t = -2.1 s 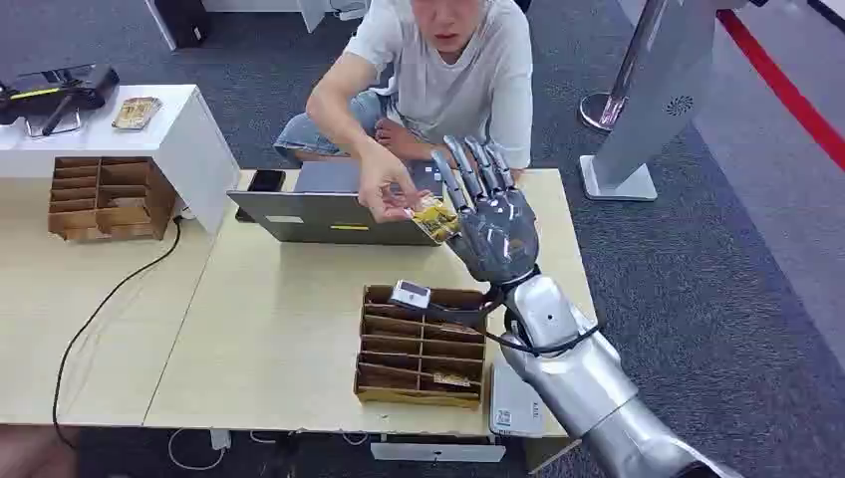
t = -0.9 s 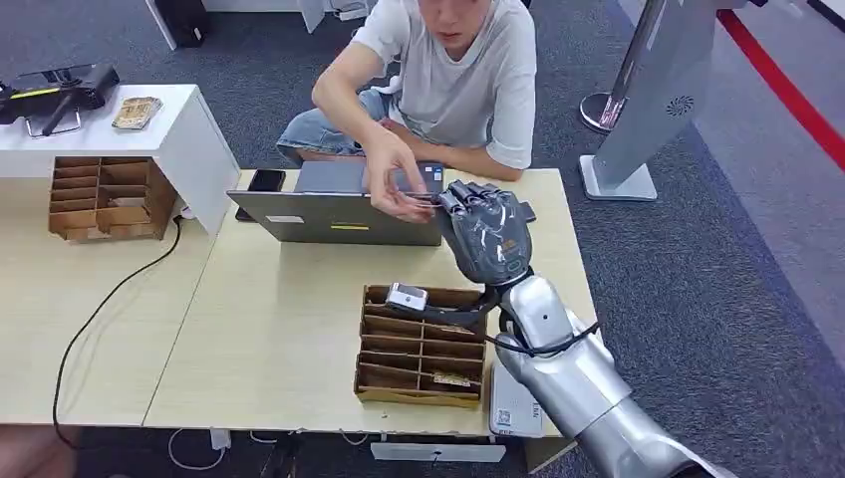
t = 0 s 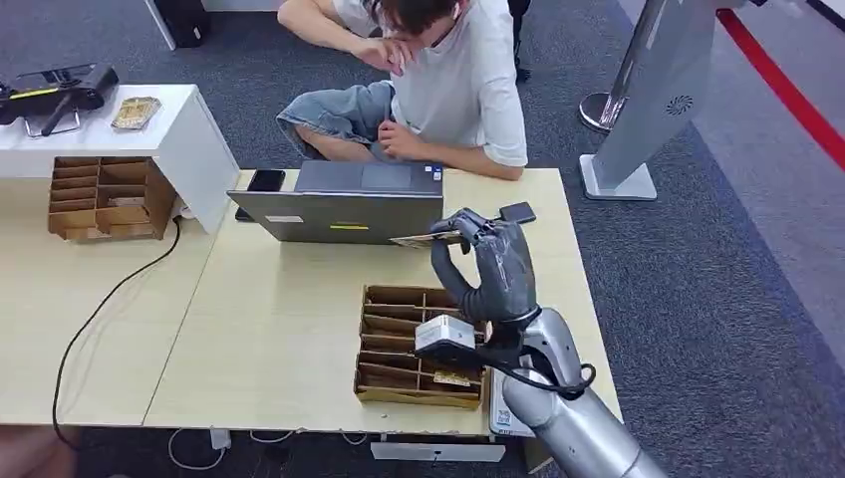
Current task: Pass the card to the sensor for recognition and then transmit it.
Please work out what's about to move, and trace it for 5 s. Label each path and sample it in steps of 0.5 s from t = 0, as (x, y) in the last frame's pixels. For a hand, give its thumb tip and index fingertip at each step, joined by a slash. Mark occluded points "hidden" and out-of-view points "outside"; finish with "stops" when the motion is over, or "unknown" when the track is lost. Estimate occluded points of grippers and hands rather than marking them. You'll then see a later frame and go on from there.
yellow picture card: (425, 239) (434, 272) (446, 298) (479, 353) (499, 383) (505, 400) (512, 400) (511, 401) (509, 399) (521, 398) (532, 399)
robot hand: (440, 242)/(434, 228) (453, 271)/(442, 259) (463, 297)/(452, 287) (494, 351)/(486, 339) (513, 382)/(506, 368) (519, 399)/(514, 383) (525, 403)/(523, 386) (523, 402)/(522, 385) (520, 400)/(520, 383) (531, 398)/(532, 382) (541, 398)/(542, 383)
human hand on the left: (397, 69)/(411, 55) (298, 132)/(305, 136) (316, 148)/(308, 157) (279, 168)/(253, 170) (278, 186)/(243, 186) (276, 185)/(243, 183) (275, 183)/(242, 180) (280, 174)/(253, 173) (313, 156)/(301, 158) (349, 167)/(338, 171) (378, 176)/(369, 179)
human hand on the right: (384, 124)/(379, 133) (400, 149)/(395, 157) (413, 151)/(408, 160) stops

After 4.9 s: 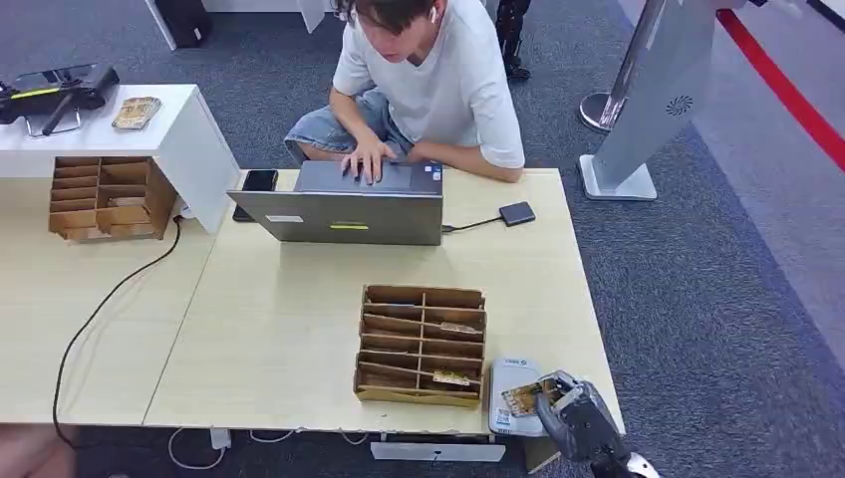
yellow picture card: (531, 397) (535, 405) (529, 408) (520, 399) (514, 392) (513, 386) (517, 376) (525, 364) (538, 341) (538, 319) (525, 287)
robot hand: (540, 396)/(541, 382) (547, 404)/(547, 387) (541, 408)/(541, 388) (531, 400)/(534, 380) (524, 392)/(527, 373) (522, 386)/(524, 369) (524, 377)/(524, 364) (534, 367)/(534, 353) (548, 348)/(546, 333) (547, 327)/(542, 314) (534, 294)/(529, 281)
human hand on the left: (378, 177)/(368, 181) (379, 172)/(370, 173) (378, 174)/(368, 178) (379, 174)/(369, 178) (379, 174)/(369, 178) (378, 174)/(369, 178) (382, 169)/(372, 175) (391, 153)/(377, 168) (389, 155)/(375, 172) (387, 147)/(373, 164) (401, 141)/(387, 154)

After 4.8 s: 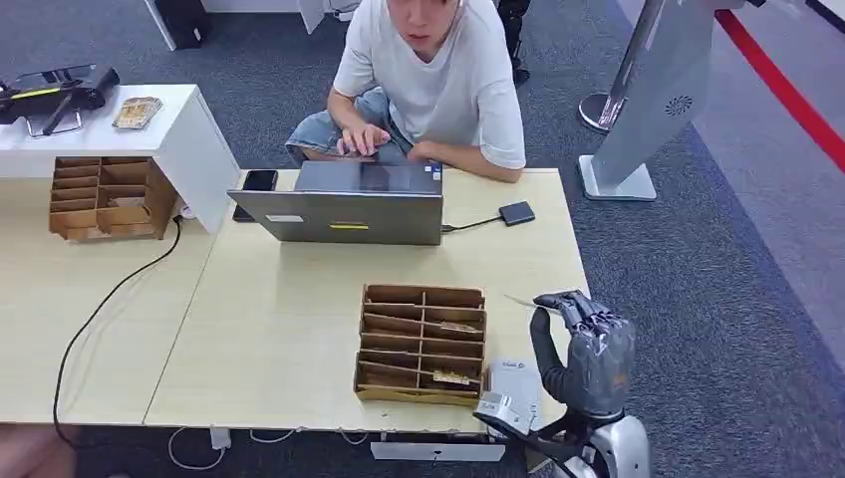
yellow picture card: (532, 305) (515, 260) (486, 219) (472, 212) (435, 162) (381, 107) (362, 124) hidden hidden hidden hidden
robot hand: (541, 312)/(536, 300) (524, 267)/(519, 254) (498, 227)/(495, 214) (478, 229)/(481, 198) (460, 244)/(475, 188) (442, 287)/(470, 207) (433, 325)/(456, 244) (440, 341)/(450, 262) (445, 345)/(446, 280) (449, 346)/(447, 288) (454, 346)/(451, 292)
human hand on the left: (385, 139)/(371, 153) (425, 145)/(411, 156) (483, 235)/(486, 218) (469, 223)/(464, 208) (432, 168)/(428, 157) (379, 106)/(376, 103) (368, 121)/(354, 128) (373, 128)/(362, 136) (365, 97)/(359, 110) (375, 32)/(378, 36) outside
human hand on the right: (413, 149)/(407, 160) (413, 148)/(407, 157) (413, 145)/(407, 156) (413, 145)/(407, 156) (412, 147)/(406, 157) (404, 138)/(391, 151) (392, 122)/(372, 138) (388, 127)/(371, 136) (384, 129)/(378, 138) stops

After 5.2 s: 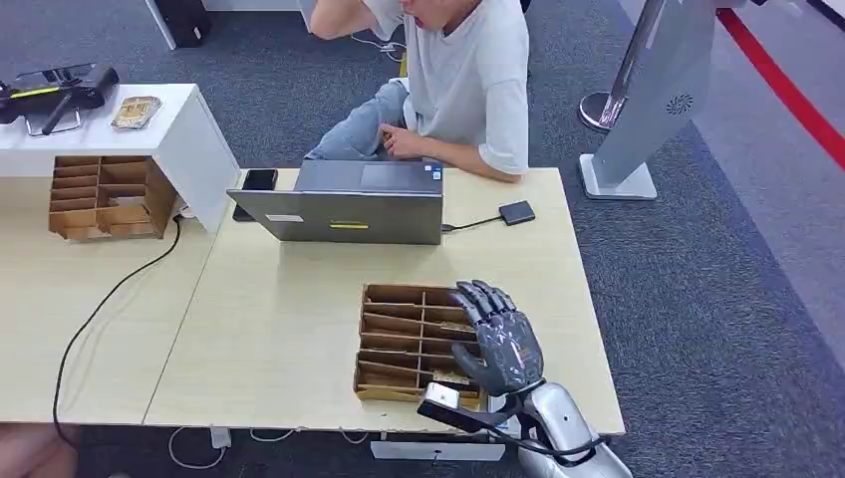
beige picture card: (458, 327) (458, 327) (458, 327) (458, 327) (458, 327) (458, 327) (461, 328) (466, 329) (465, 314) (470, 297) (457, 248)
robot hand: (456, 346)/(453, 293) (458, 343)/(452, 303) (458, 344)/(455, 299) (461, 339)/(457, 305) (463, 339)/(460, 306) (465, 338)/(463, 306) (471, 336)/(468, 315) (477, 335)/(475, 320) (479, 329)/(476, 312) (483, 315)/(481, 298) (473, 265)/(469, 250)
human hand on the left: outside outside outside outside outside (313, 152)/(302, 154) (313, 156)/(302, 159) (313, 158)/(301, 161) (312, 158)/(299, 160) (308, 115)/(301, 121) (360, 88)/(359, 98)

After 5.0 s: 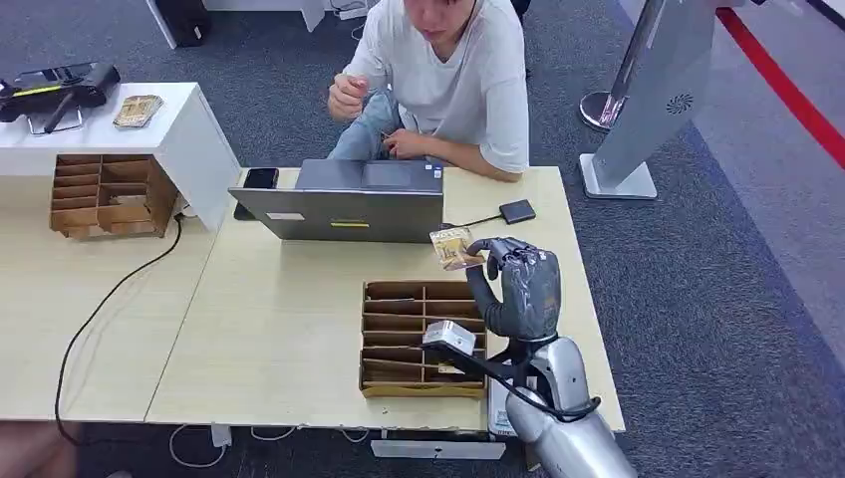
beige picture card: (457, 248) (438, 207) (429, 178) (419, 167) (360, 120) (358, 114) hidden hidden hidden hidden hidden
robot hand: (473, 265)/(469, 250) (454, 223)/(450, 206) (444, 191)/(440, 174) (438, 189)/(439, 159) (423, 217)/(453, 149) (435, 278)/(480, 183) (507, 349)/(539, 235) (601, 393)/(630, 285) (693, 424)/(729, 339) (766, 449)/(808, 383) outside
human hand on the left: (360, 88)/(359, 98) (354, 129)/(363, 180) (417, 202)/(437, 169) (412, 189)/(437, 145) (359, 127)/(373, 114) (355, 113)/(363, 115) (369, 126)/(382, 124) (373, 128)/(383, 127) (381, 127)/(381, 133) (386, 127)/(378, 138) (384, 129)/(375, 140)

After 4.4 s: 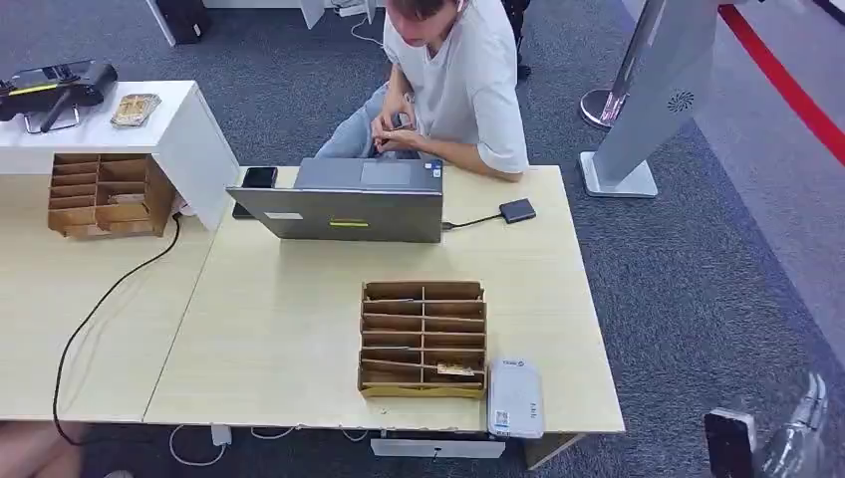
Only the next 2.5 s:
human hand on the left: (387, 127)/(379, 137) (384, 129)/(375, 139) (382, 131)/(372, 141) (383, 133)/(372, 143) (403, 121)/(374, 139) (404, 124)/(372, 140)

